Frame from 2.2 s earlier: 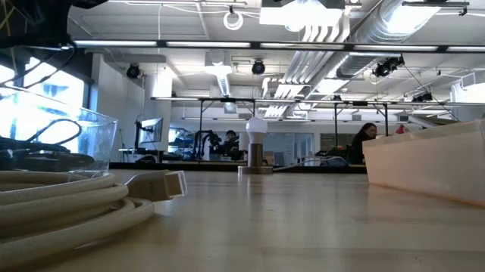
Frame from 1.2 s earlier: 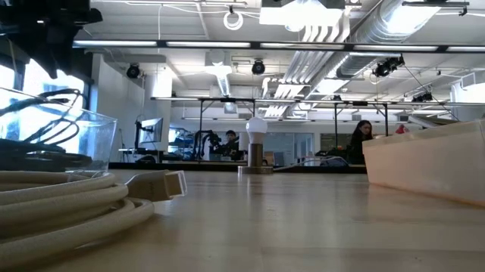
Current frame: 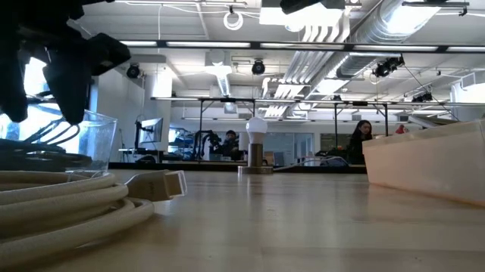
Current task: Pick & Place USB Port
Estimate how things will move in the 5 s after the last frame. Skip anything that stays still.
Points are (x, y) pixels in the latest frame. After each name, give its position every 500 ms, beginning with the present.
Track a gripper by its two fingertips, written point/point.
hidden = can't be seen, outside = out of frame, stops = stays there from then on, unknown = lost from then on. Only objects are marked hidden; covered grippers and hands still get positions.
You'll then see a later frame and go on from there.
white coiled cable: (68, 212) (68, 212) (68, 212) (66, 210) (75, 187) (114, 94) (138, 3) hidden hidden hidden (152, 1)
robot's left gripper: (78, 124)/(29, 123) (84, 126)/(32, 121) (88, 143)/(36, 143) (88, 186)/(31, 196) (98, 216)/(86, 219) (206, 74)/(202, 76) outside outside outside stops
robot's right gripper: (283, 8)/(285, 12) (283, 8)/(285, 12) (283, 13)/(285, 17) (280, 29)/(281, 32) (279, 19)/(279, 23) outside outside outside outside outside outside

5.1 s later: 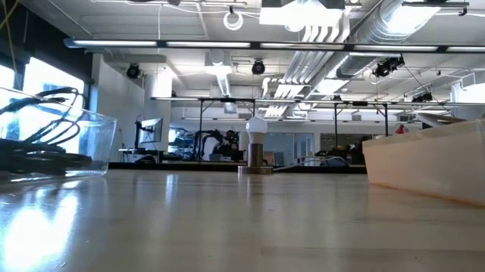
white coiled cable: (152, 1) (149, 4) (162, 11) (236, 24) hidden hidden hidden (381, 47) hidden (474, 74) (465, 96)
robot's right gripper: outside outside outside outside outside outside outside (413, 32)/(413, 34) outside outside outside

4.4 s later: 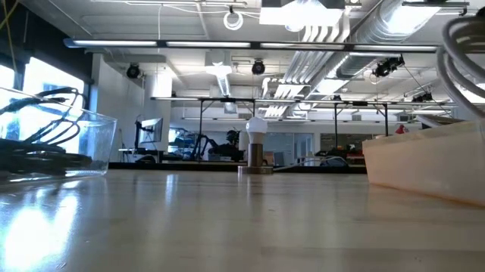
white coiled cable: (476, 70) (467, 92) (458, 114) (453, 128) (453, 131) stops
robot's right gripper: outside outside outside/(483, 125) (448, 120)/(426, 116) (443, 79)/(418, 89) outside outside outside outside outside outside

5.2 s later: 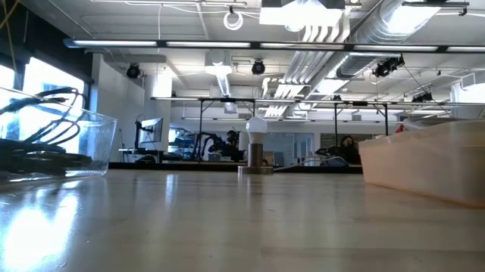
light gray coiled cable: hidden hidden hidden (445, 29) (446, 100) (452, 121) (456, 120) stops
robot's right gripper: outside outside outside (438, 39)/(437, 39) (471, 126)/(470, 125) outside outside outside outside outside outside

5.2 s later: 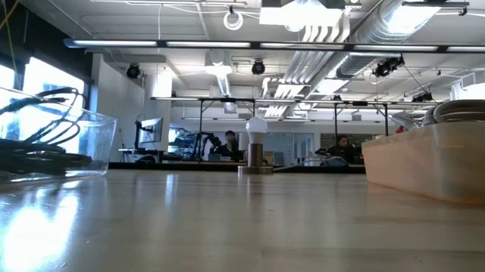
robot's left gripper: outside (196, 1)/(196, 1) (167, 15)/(167, 15) (137, 11)/(137, 11) (129, 44)/(129, 44) (127, 67)/(127, 67) (130, 71)/(130, 71) (141, 78)/(141, 78) (142, 81)/(142, 81) (141, 74)/(141, 74) (133, 54)/(133, 54)
robot's right gripper: outside (235, 26)/(235, 26) (311, 7)/(311, 7) (356, 12)/(356, 12) (359, 46)/(359, 46) (378, 51)/(378, 51) (375, 66)/(375, 66) (368, 71)/(368, 71) (367, 75)/(367, 75) stops

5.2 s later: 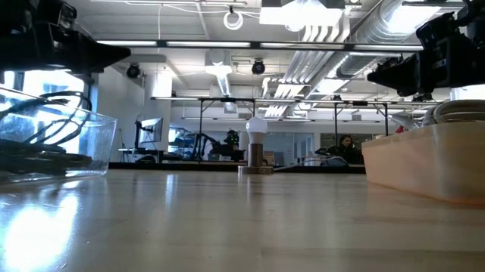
robot's left gripper: (130, 56)/(130, 56) (133, 74)/(133, 74) (133, 74)/(133, 74) (133, 78)/(133, 78) stops

